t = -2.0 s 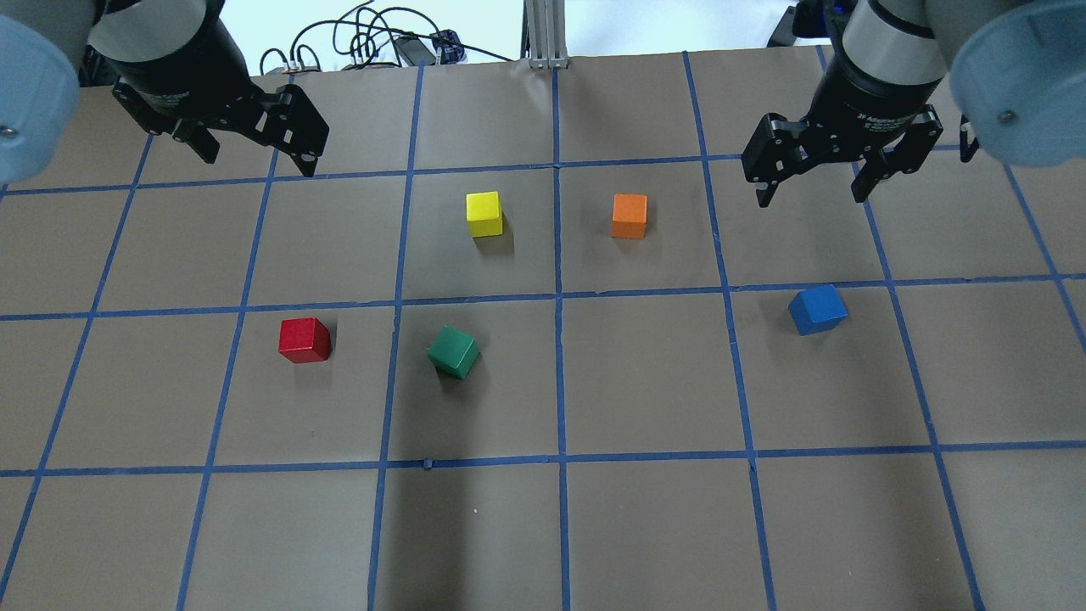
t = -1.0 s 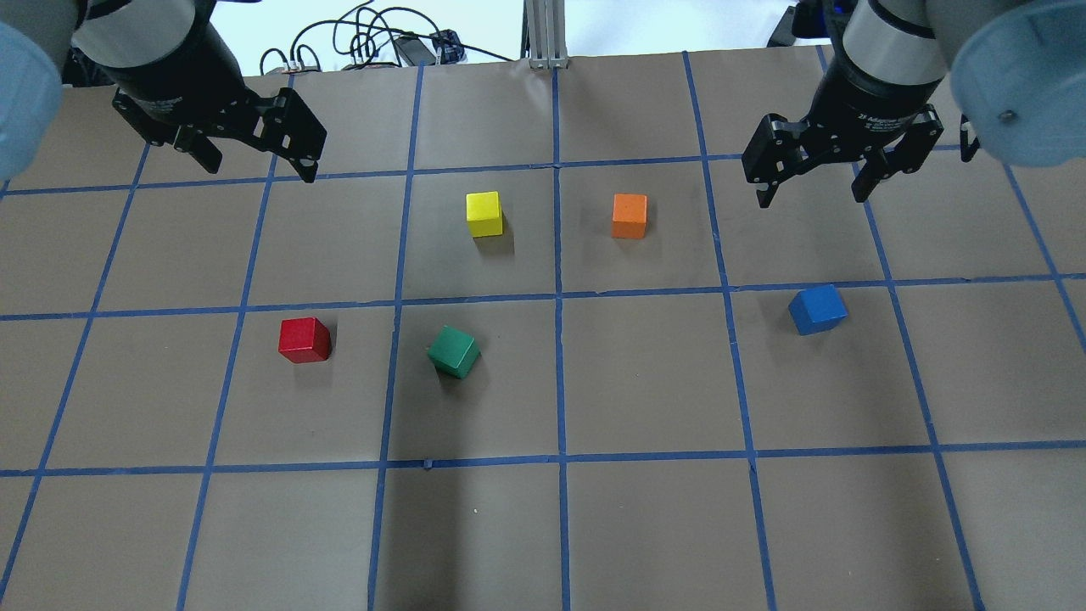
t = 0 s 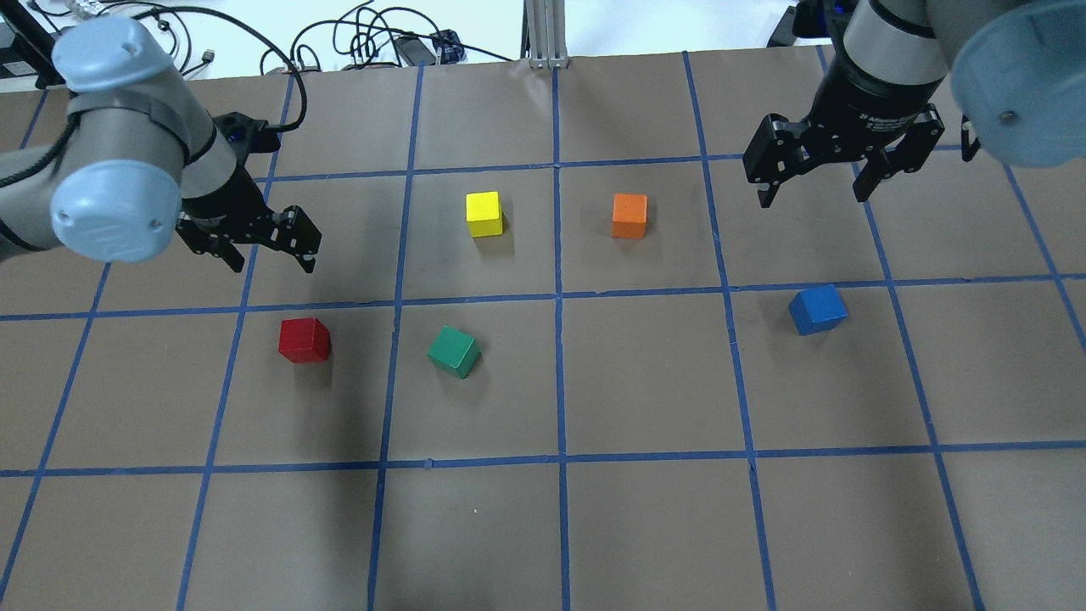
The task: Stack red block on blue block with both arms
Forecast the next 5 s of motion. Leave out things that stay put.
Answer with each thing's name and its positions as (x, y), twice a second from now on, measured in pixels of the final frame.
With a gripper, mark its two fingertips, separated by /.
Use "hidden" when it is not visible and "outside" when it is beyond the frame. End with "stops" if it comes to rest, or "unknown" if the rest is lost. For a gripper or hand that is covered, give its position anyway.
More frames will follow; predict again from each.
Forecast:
red block: (304, 339) (304, 339) (304, 339) (311, 329) (414, 274) (509, 281) (552, 294) stops
robot's left gripper: (242, 266)/(308, 266) (256, 315)/(316, 315) (267, 339)/(322, 338) (298, 327)/(330, 328) (393, 270)/(429, 272) (496, 279)/(532, 279) (535, 290)/(570, 290) (505, 237)/(566, 238) (400, 152)/(479, 155) (293, 186)/(379, 192) (257, 210)/(341, 213)
robot's right gripper: (766, 200)/(854, 195) (765, 200)/(853, 195) (765, 199)/(852, 194) (765, 199)/(853, 194) (765, 200)/(853, 195) (766, 200)/(854, 195) (766, 200)/(853, 195) (767, 198)/(854, 195) (751, 210)/(833, 209) (675, 222)/(749, 225) (612, 220)/(679, 221)

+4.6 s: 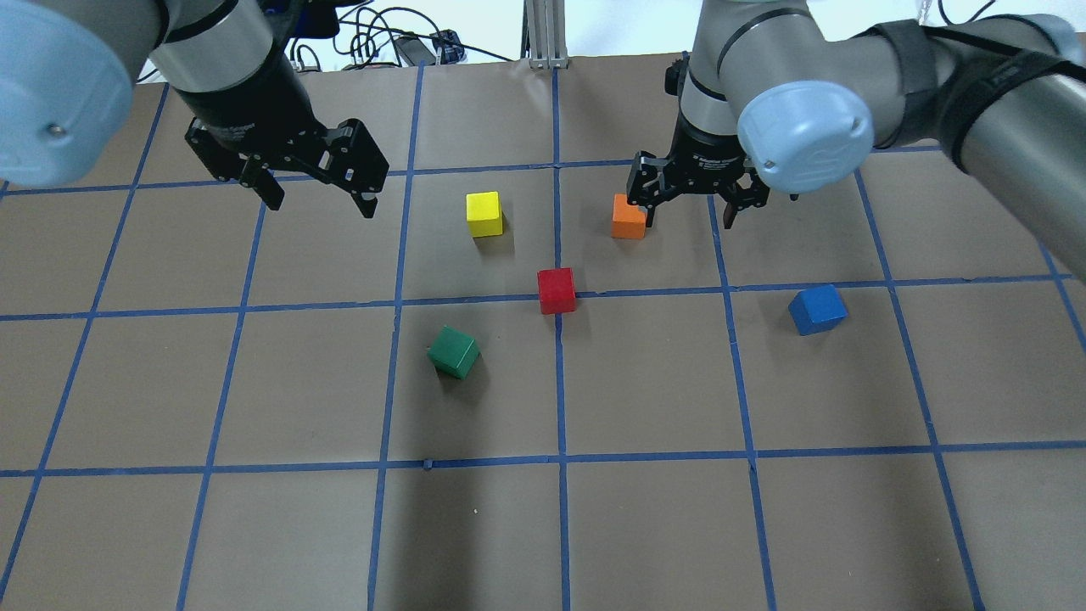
red block: (557, 290) (557, 290) (557, 290) (557, 290) (557, 290) (557, 290) (559, 289) (566, 284) (629, 257) (758, 232) (805, 260)
robot's left gripper: (285, 201)/(370, 207) (252, 208)/(337, 210) (247, 199)/(333, 200) (247, 196)/(332, 197) (247, 195)/(332, 196) stops
robot's right gripper: (655, 220)/(727, 222) (597, 231)/(663, 229) (560, 255)/(621, 250) (536, 268)/(596, 263) (536, 288)/(594, 283) (536, 290)/(594, 285) (539, 286)/(588, 282) (548, 283)/(582, 279) (605, 255)/(642, 252) (734, 228)/(774, 227) (809, 258)/(847, 254)

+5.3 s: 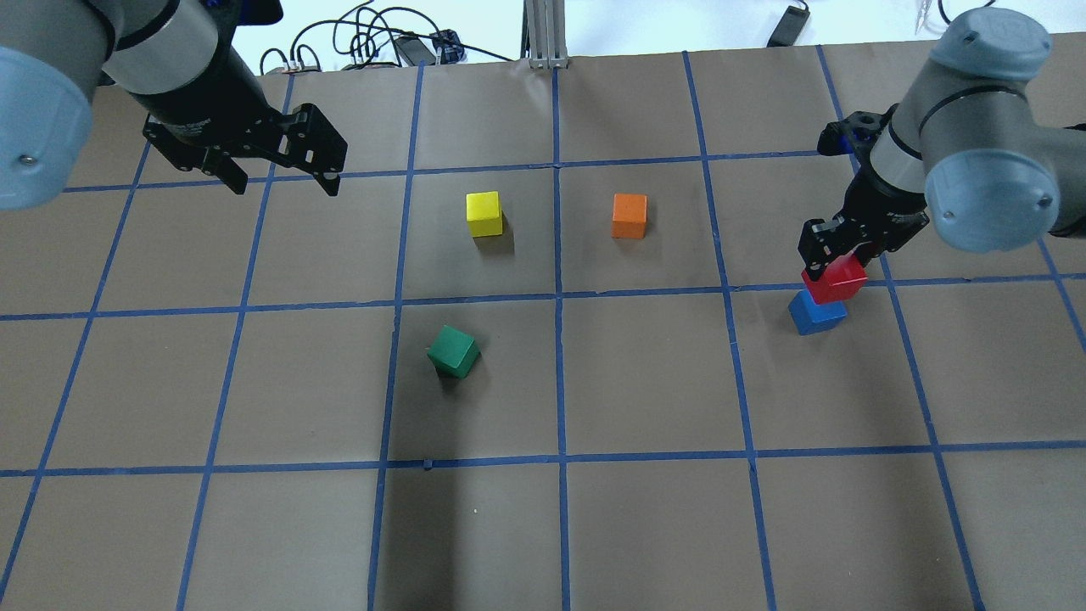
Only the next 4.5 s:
robot's right gripper: (814, 274)/(851, 268) (822, 286)/(858, 278) (819, 289)/(854, 281) (816, 290)/(851, 282) (815, 291)/(850, 284) (809, 291)/(858, 281) (812, 277)/(873, 264) (833, 223)/(903, 215) (801, 193)/(879, 185) (782, 195)/(865, 190)

